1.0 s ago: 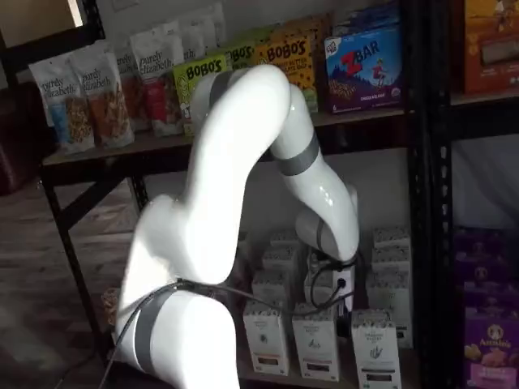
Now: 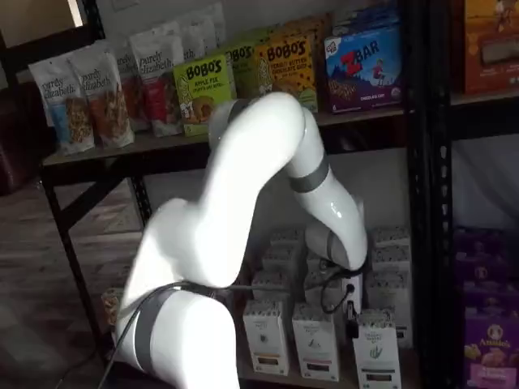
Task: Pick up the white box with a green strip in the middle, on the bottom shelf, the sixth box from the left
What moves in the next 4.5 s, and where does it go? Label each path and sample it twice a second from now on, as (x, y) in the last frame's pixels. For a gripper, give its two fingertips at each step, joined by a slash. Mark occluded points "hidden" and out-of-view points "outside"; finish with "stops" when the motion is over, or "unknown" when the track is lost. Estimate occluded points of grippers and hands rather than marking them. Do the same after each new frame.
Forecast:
white box with green strip: (376, 350) (376, 350) (376, 350) (376, 350) (376, 350) (377, 352) (369, 354) (356, 353) (338, 349) (324, 343)
gripper: (353, 334)/(354, 306) (359, 335)/(361, 309) (363, 337)/(364, 312) (363, 340)/(364, 317) (364, 340)/(365, 320) (365, 339)/(365, 322) (358, 340)/(359, 323) (342, 339)/(343, 321) (325, 333)/(327, 314) (310, 325)/(314, 306)

